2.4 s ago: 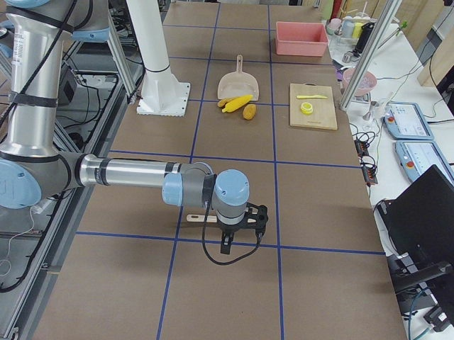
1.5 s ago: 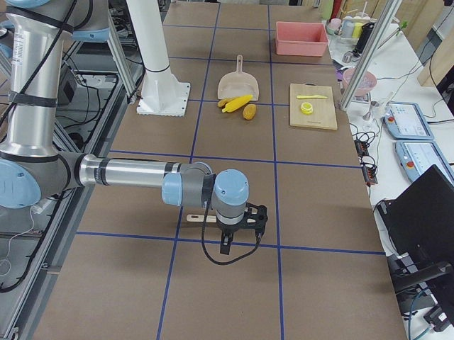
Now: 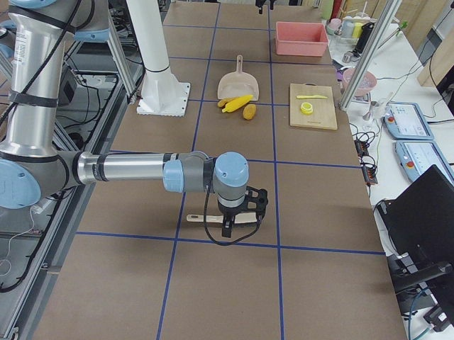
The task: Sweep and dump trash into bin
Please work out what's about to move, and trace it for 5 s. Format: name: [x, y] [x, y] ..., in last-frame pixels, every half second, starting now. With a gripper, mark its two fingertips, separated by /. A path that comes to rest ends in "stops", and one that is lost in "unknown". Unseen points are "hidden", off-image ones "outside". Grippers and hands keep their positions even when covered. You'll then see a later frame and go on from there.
beige hand brush: [225, 220] [225, 220] [225, 220] [225, 220] [225, 220] [225, 219] [226, 213] [230, 203] [240, 180] [247, 154] [244, 134]
robot's left gripper: [269, 13]/[259, 17] [269, 21]/[257, 24] [264, 29]/[250, 31] [260, 37]/[245, 39] [261, 44]/[246, 45] [257, 53]/[242, 53] [248, 65]/[234, 64] [247, 66]/[232, 65] [247, 70]/[233, 69] [243, 75]/[229, 74] [240, 77]/[226, 76]
robot's right gripper: [233, 208]/[228, 233] [220, 203]/[217, 226] [207, 205]/[204, 227] [205, 210]/[204, 231] [202, 211]/[202, 232] [201, 213]/[201, 226] [201, 215]/[202, 221] [205, 205]/[205, 211] [219, 179]/[220, 184] [227, 151]/[228, 156] [222, 132]/[223, 136]

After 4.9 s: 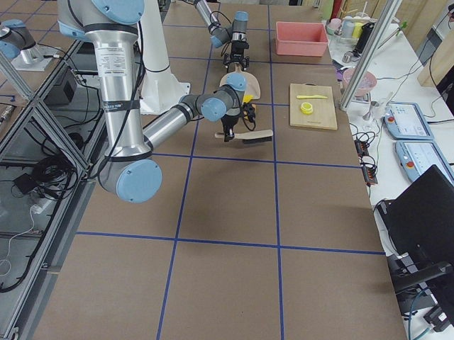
beige hand brush: [246, 136] [239, 127] [233, 118] [229, 112] [226, 107] [228, 101] [230, 96] [233, 93] [239, 94] [252, 104] [247, 101]
orange-brown potato: [250, 111] [250, 111] [250, 111] [250, 109] [251, 106] [252, 105] [254, 104] [255, 103] [255, 103] [254, 103] [252, 97]
robot's right gripper: [225, 138]/[226, 142] [216, 120]/[217, 124] [210, 115]/[210, 119] [207, 110]/[207, 114] [205, 104]/[205, 107] [205, 96]/[205, 100] [208, 92]/[208, 96] [211, 88]/[211, 92] [217, 92]/[218, 96] [233, 107]/[234, 110] [228, 106]/[230, 109]

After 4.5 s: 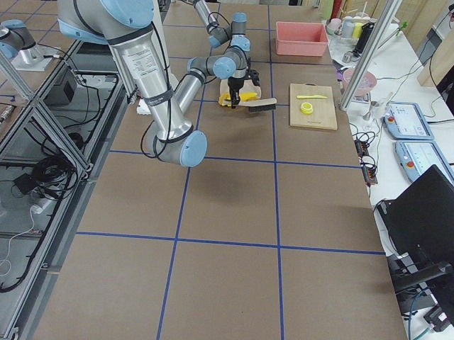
beige hand brush: [253, 104] [248, 101] [243, 98] [242, 97] [245, 98] [248, 99] [240, 102] [219, 107] [219, 102] [220, 97] [225, 95]
orange-brown potato: [255, 103] [252, 98] [250, 92] stops
robot's right gripper: [232, 106]/[234, 110] [229, 106]/[230, 109] [225, 103]/[226, 106] [221, 97]/[222, 100] [225, 95]/[226, 98] [229, 101]/[230, 104] [212, 105]/[211, 108] [198, 101]/[197, 104] [195, 97]/[195, 100] [199, 90]/[198, 93] [202, 85]/[202, 88]

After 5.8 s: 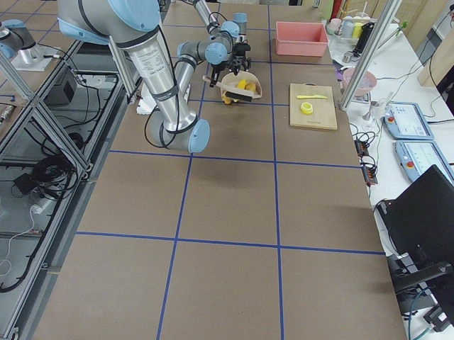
beige hand brush: [232, 90] [221, 96] [219, 95] [223, 97] [230, 108] [236, 118] [239, 150] [237, 172] [233, 192] [231, 206] [231, 208]
beige dustpan: [241, 83] [243, 82] [243, 82] [245, 78] [250, 71] [254, 64] [272, 49] [282, 41] [289, 34] [294, 28] [292, 22]
yellow corn cob: [238, 89] [240, 88] [243, 88] [246, 84] [247, 77] [248, 69] [268, 54] [282, 43] [295, 33] [303, 26] hidden
orange-brown potato: [250, 88] [252, 87] [254, 86] [256, 81] [259, 73] [262, 65] [280, 47] [287, 37] [292, 29] [296, 24] hidden
tan ginger root: [228, 96] [230, 94] [231, 90] [233, 84] [236, 77] [239, 71] [259, 57] hidden hidden hidden hidden
robot's left gripper: [243, 78]/[231, 78] [241, 79]/[233, 79] [240, 79]/[235, 79] [240, 78]/[235, 78] [240, 73]/[234, 73] [250, 61]/[245, 62] [265, 48]/[260, 49] [274, 42]/[270, 44] [279, 37]/[277, 39] [279, 33]/[279, 33] [275, 29]/[277, 27]
robot's right gripper: [211, 84]/[210, 88] [199, 95]/[199, 98] [198, 91]/[197, 94] [203, 86]/[203, 90] [208, 96]/[207, 99] [214, 115]/[214, 119] [216, 146]/[216, 151] [210, 183]/[210, 188] [208, 202]/[209, 207] [207, 205]/[207, 211] [207, 206]/[207, 212]

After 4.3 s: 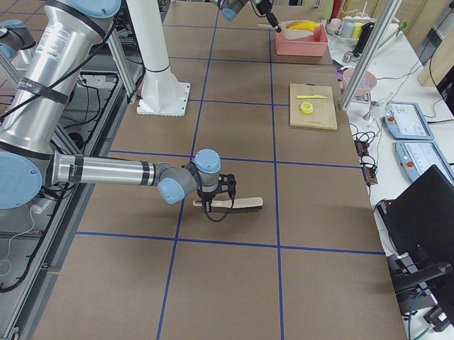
beige dustpan: [294, 30] [292, 24] [292, 19] [291, 14] [291, 14] [291, 14] [293, 14] [294, 14] [294, 14] [290, 21] [281, 32]
yellow corn cob: [303, 26] hidden hidden hidden hidden [294, 38] stops
orange-brown potato: [296, 24] hidden hidden hidden hidden [293, 40] [289, 40] stops
robot's left gripper: [279, 34]/[279, 35] [277, 32]/[278, 30] [274, 24]/[276, 22] [274, 20]/[278, 16] [275, 19]/[278, 16] [276, 19]/[280, 15] [278, 17]/[282, 13] [280, 18]/[284, 15] [277, 20]/[279, 18] [274, 26]/[272, 27] [272, 32]/[268, 34]
robot's right gripper: [207, 203]/[207, 209] [207, 206]/[207, 211] [207, 206]/[207, 214] [213, 199]/[212, 220] [222, 209]/[222, 232] [235, 210]/[237, 234] [239, 215]/[241, 239] stops

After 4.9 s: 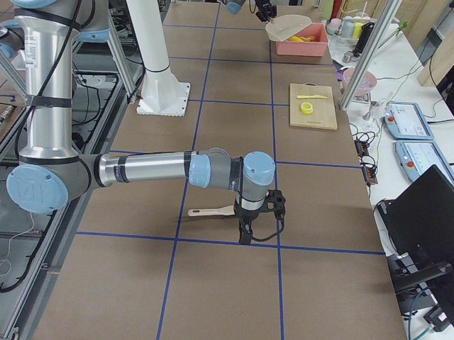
beige dustpan: [287, 26] [267, 48] [253, 61] [243, 69] [238, 75] [240, 77] stops
robot's left gripper: [273, 30]/[269, 31] [261, 48]/[256, 49] [241, 66]/[236, 66] [238, 69]/[233, 69] [240, 69]/[235, 68] [242, 71]/[237, 70] [242, 72]/[237, 71] [243, 71]/[238, 71] [243, 72]/[237, 72] [254, 63]/[240, 62] [268, 45]/[253, 47]

